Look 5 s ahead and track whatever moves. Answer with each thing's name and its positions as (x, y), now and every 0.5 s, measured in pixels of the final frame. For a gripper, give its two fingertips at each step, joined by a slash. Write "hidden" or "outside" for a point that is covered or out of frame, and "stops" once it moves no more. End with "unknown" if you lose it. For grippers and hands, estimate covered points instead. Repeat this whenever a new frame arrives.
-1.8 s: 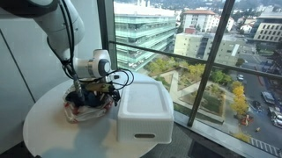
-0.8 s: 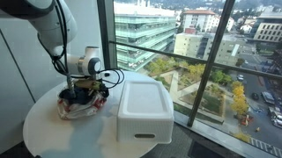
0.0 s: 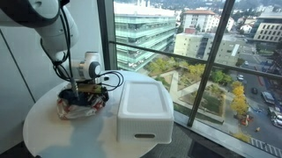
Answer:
white and red plastic bag: (82, 103) (82, 103) (82, 103) (87, 104) (91, 105) (94, 106) (94, 108) (95, 110) stops
dark blue cloth: (78, 97) (78, 97) (79, 97) (82, 98) (83, 98) (83, 99) (84, 101) stops
gripper: (104, 106)/(91, 105) (102, 108)/(93, 107) (99, 108)/(98, 108) (104, 104)/(104, 104) (102, 96)/(102, 97) (98, 92)/(97, 92) (94, 104)/(94, 104) (102, 94)/(94, 93) (91, 87)/(75, 84) (84, 94)/(68, 91) (79, 98)/(62, 95)

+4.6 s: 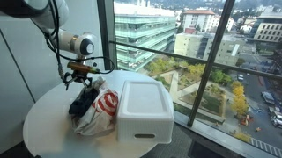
white and red plastic bag: (95, 111) (95, 111) (96, 111) (97, 111) (97, 111) (98, 111) (98, 111) (98, 110) (95, 106) (91, 105) (85, 108)
dark blue cloth: (85, 103) (85, 103) (86, 103) (88, 104) (89, 104) (90, 104) (91, 105) (91, 104) (91, 100) (89, 98) (83, 101)
gripper: (84, 93)/(68, 91) (75, 99)/(59, 96) (65, 108)/(46, 108) (74, 113)/(56, 114) (80, 114)/(64, 116) (84, 118)/(69, 119) (83, 118)/(77, 119) (74, 117)/(74, 117) (72, 103)/(72, 103) (67, 89)/(67, 89) (66, 94)/(66, 94)

